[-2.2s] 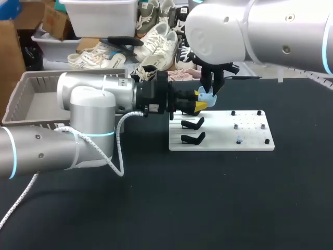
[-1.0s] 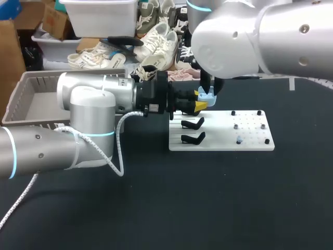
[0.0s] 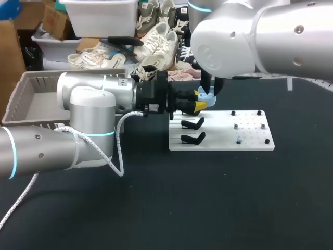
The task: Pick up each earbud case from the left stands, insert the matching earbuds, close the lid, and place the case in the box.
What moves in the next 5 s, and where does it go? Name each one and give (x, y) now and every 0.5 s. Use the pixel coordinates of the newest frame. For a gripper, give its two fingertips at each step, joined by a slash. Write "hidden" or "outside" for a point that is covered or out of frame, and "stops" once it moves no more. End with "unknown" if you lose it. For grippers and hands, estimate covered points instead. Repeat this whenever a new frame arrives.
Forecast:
robot's right gripper: (211, 93)/(216, 94) (210, 94)/(215, 95) (207, 95)/(217, 97) (208, 97)/(220, 99) (220, 117)/(233, 120) (235, 126)/(249, 130) (240, 134)/(254, 138) (236, 137)/(249, 142) (235, 139)/(247, 143) stops

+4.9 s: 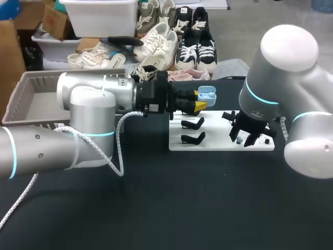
light blue earbud: (239, 139) (239, 139) (241, 137) (246, 132) (241, 112) (224, 93) (211, 89) (207, 89) stops
robot's right gripper: (236, 140)/(245, 144) (237, 140)/(244, 143) (238, 141)/(243, 143) (244, 136)/(249, 137) (239, 114)/(245, 114) (221, 93)/(226, 92) (208, 90)/(213, 89) (203, 90)/(208, 89) stops

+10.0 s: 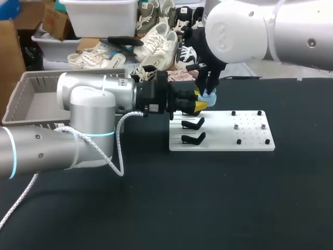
light blue earbud case: (207, 97) (207, 97) (207, 97) (207, 97) (207, 97) (207, 97) (207, 97) (206, 96) (203, 95) (186, 93) (146, 88)
robot's left gripper: (205, 98)/(206, 104) (205, 98)/(206, 104) (205, 98)/(206, 104) (205, 98)/(206, 104) (205, 98)/(206, 104) (205, 98)/(206, 104) (205, 98)/(206, 104) (205, 98)/(206, 104) (205, 98)/(206, 104) (187, 84)/(188, 91) (144, 81)/(146, 88)
robot's right gripper: (202, 94)/(206, 93) (202, 94)/(206, 93) (202, 95)/(206, 94) (200, 93)/(207, 91) (207, 76)/(216, 76) (212, 82)/(221, 83) (208, 87)/(216, 87) (209, 88)/(218, 88) (222, 78)/(232, 79) (242, 109)/(252, 112) (247, 116)/(257, 119)

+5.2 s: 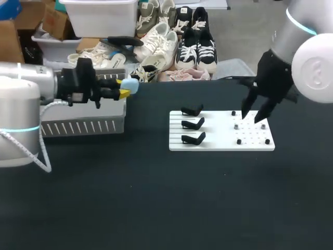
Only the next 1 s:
light blue earbud case: (130, 86) (105, 91) (98, 110)
robot's left gripper: (128, 86)/(130, 92) (103, 91)/(105, 96) (92, 94)/(96, 102)
robot's right gripper: (245, 117)/(255, 121) (241, 124)/(251, 128) (242, 130)/(253, 134)

